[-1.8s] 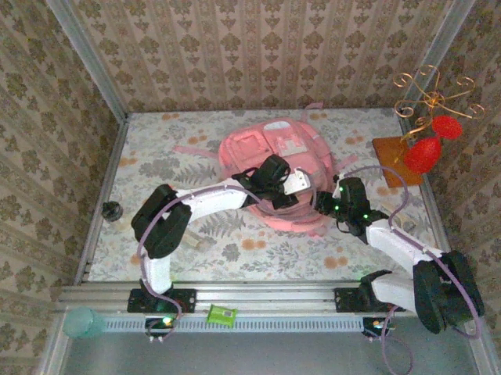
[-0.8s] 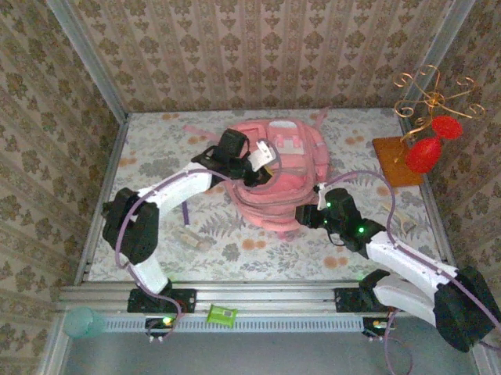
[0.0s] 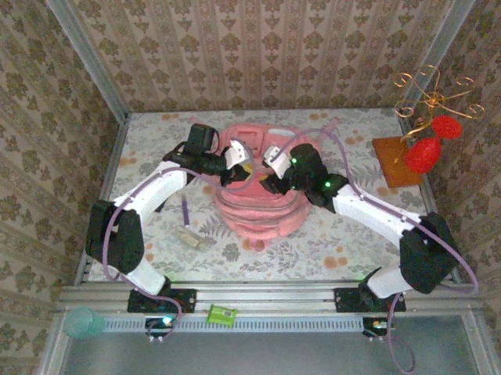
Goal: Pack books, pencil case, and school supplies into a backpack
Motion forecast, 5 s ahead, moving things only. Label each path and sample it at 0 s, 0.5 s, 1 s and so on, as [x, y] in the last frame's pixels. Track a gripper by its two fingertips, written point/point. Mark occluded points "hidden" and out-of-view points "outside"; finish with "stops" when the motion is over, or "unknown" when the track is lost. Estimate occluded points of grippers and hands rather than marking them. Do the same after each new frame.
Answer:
black highlighter with orange cap: [164, 198] hidden [164, 198] [166, 197] [164, 195] [179, 190] [221, 180] [240, 175] [248, 176] stops
left gripper: [249, 173]/[250, 169] [211, 184]/[211, 173] [160, 196]/[176, 193] [163, 196]/[174, 194] [161, 194]/[168, 193] [176, 190]/[184, 188] [218, 183]/[225, 179] [237, 176]/[243, 172] [227, 182]/[233, 175] [191, 204]/[201, 195] [183, 212]/[193, 209]
right gripper: [261, 180]/[263, 177] [262, 173]/[265, 169] [261, 170]/[263, 166] [261, 170]/[263, 166] [261, 170]/[263, 166] [261, 170]/[262, 166] [258, 168]/[259, 164] [255, 166]/[256, 162] [255, 166]/[256, 162] [258, 165]/[259, 161] [258, 163]/[259, 159]

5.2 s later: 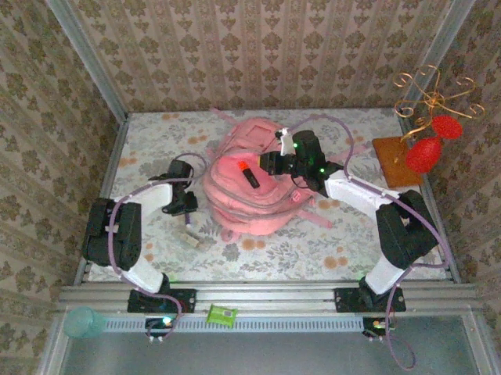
purple marker: [186, 211] [185, 192] [229, 179] hidden [257, 166] [257, 166] [257, 166] [257, 166] [257, 166] [257, 166] hidden
pale yellow highlighter with clear cap: [193, 239] [193, 239] [193, 239] [193, 239] [193, 239] [193, 239] [193, 239] [193, 239] [199, 229] [225, 180] [247, 165]
left gripper: [183, 210]/[191, 209] [182, 194]/[189, 191] [226, 181]/[232, 177] [245, 169]/[251, 163] [231, 182]/[237, 172] [200, 232]/[211, 221] [195, 242]/[209, 230] [193, 242]/[204, 232] [197, 232]/[203, 225] [224, 184]/[231, 176] [246, 169]/[253, 161]

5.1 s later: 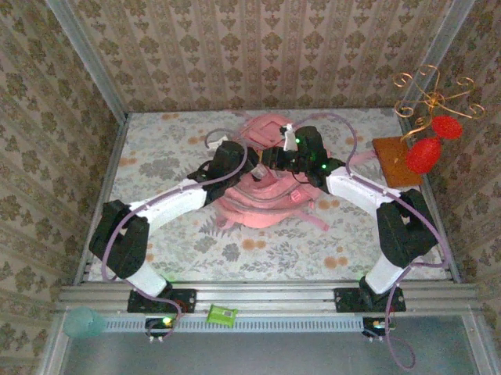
pink backpack: [265, 172] [265, 172] [271, 179] [277, 184] [278, 184] [279, 183] [278, 182] [268, 180] [264, 178] stops
black highlighter with orange cap: [252, 168] [253, 168] [263, 179] [270, 188] [270, 190] hidden hidden hidden hidden hidden hidden
pale yellow highlighter with clear cap: [251, 164] [258, 165] [266, 175] [269, 183] [268, 185] hidden hidden hidden hidden hidden hidden
left gripper: [250, 169]/[257, 161] [247, 168]/[253, 154] [234, 169]/[235, 158] [230, 168]/[230, 158] [236, 164]/[235, 155] [245, 174]/[244, 167] [252, 192]/[252, 188] [254, 199]/[254, 195] [256, 188]/[256, 184] stops
right gripper: [261, 157]/[261, 153] [260, 158]/[261, 154] [272, 170]/[272, 166] [282, 184]/[282, 180] [283, 196]/[283, 191] [277, 198]/[277, 193] [291, 190]/[291, 185] [294, 176]/[294, 172] [266, 214]/[266, 208] [254, 223]/[255, 217] [254, 221]/[255, 216]

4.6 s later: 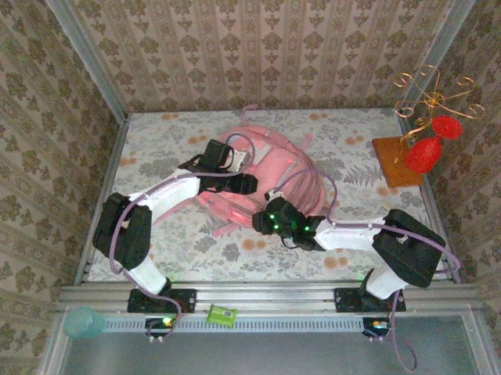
pink backpack: [262, 177] [263, 177] [264, 177] [264, 177] [264, 177] [263, 177] [261, 176] [258, 175] [254, 173] stops
left gripper: [257, 186]/[257, 182] [254, 186]/[254, 182] [252, 185]/[252, 181] [251, 185]/[251, 181] [251, 185]/[251, 181] [250, 186]/[250, 182] [250, 186]/[250, 182] [249, 185]/[249, 181] [246, 183]/[246, 179] stops
right gripper: [253, 223]/[254, 216] [255, 221]/[256, 215] [257, 219]/[258, 214] [256, 220]/[257, 215] [256, 222]/[256, 218] [264, 222]/[265, 219] [281, 217]/[282, 213] [290, 211]/[290, 207] [295, 208]/[295, 204] [292, 208]/[292, 204] [286, 209]/[286, 205]

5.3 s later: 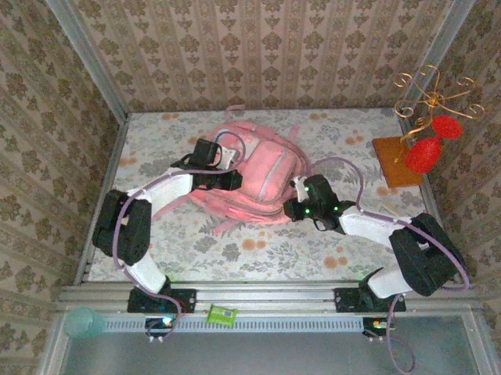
left gripper: [242, 182]/[242, 178] [241, 182]/[241, 178] [241, 183]/[242, 176] [253, 196]/[257, 188] [257, 201]/[262, 193] [257, 200]/[262, 192] [257, 199]/[261, 192] [270, 208]/[272, 202] [275, 207]/[276, 201] [269, 207]/[270, 203] [261, 208]/[261, 204]

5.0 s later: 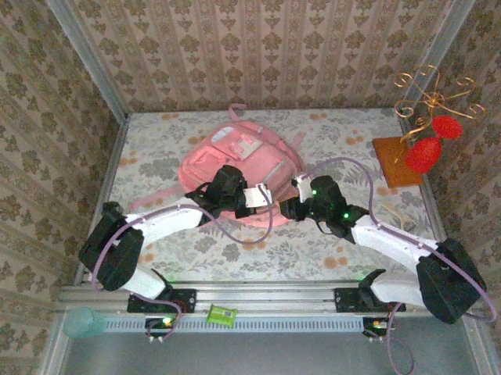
pink backpack: [243, 173] [243, 173] [243, 173] [243, 179] [242, 185] [241, 191] [240, 193] [238, 194] [239, 195] stops
left gripper: [261, 208]/[261, 204] [261, 208]/[261, 204] [262, 209]/[262, 205] [264, 209]/[264, 205] [266, 209]/[265, 205] [269, 211]/[268, 206] [253, 215]/[249, 197] [244, 219]/[240, 197] [253, 223]/[247, 194] [257, 220]/[255, 200] [247, 224]/[246, 205]
right gripper: [279, 209]/[279, 204] [273, 205]/[273, 201] [272, 205]/[272, 202] [273, 207]/[273, 204] [274, 209]/[274, 205] [275, 212]/[275, 208] [276, 208]/[276, 205] [275, 199]/[275, 195] [273, 202]/[273, 199] [271, 209]/[271, 205] [268, 209]/[267, 205]

